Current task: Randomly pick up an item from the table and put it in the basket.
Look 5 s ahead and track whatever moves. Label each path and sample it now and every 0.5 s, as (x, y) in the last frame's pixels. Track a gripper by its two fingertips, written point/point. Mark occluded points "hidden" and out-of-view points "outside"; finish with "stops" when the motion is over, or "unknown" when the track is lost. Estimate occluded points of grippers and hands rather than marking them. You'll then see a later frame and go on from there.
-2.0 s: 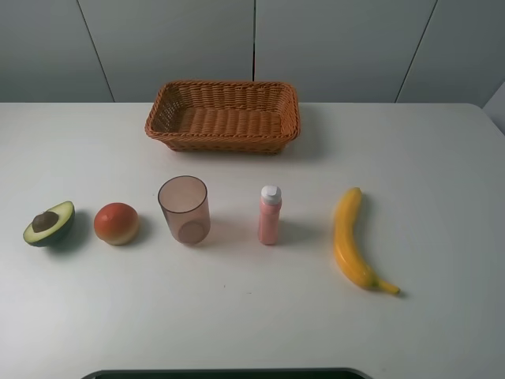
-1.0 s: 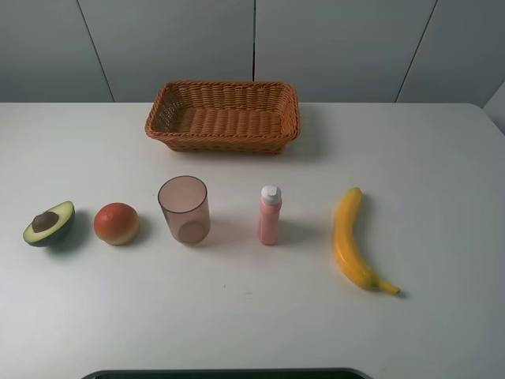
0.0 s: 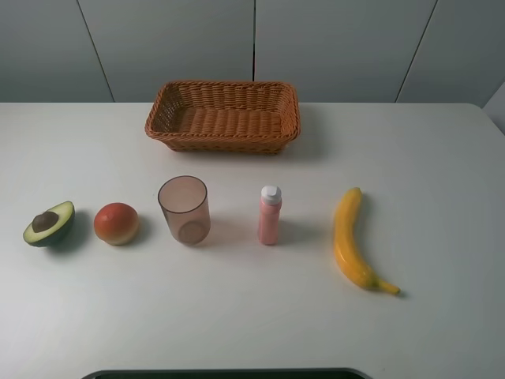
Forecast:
yellow banana: (352, 249) (352, 249) (352, 249) (352, 249) (352, 249) (352, 249) (348, 245) (361, 234) (388, 67) (300, 15) (256, 50)
black robot gripper: outside outside outside (429, 148)/(498, 142) (352, 214)/(410, 209) (318, 247)/(371, 239) (325, 251)/(357, 242) (341, 243)/(369, 233) (363, 81)/(392, 69) (312, 57)/(300, 36) (278, 97)/(259, 73)

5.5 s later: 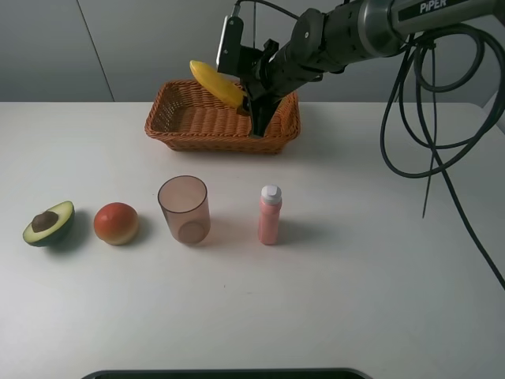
yellow banana: (234, 94) (238, 124) stops
black robot gripper: (256, 137)/(241, 113) (252, 124)/(233, 113) (264, 51)/(234, 38) outside outside outside outside outside outside outside outside

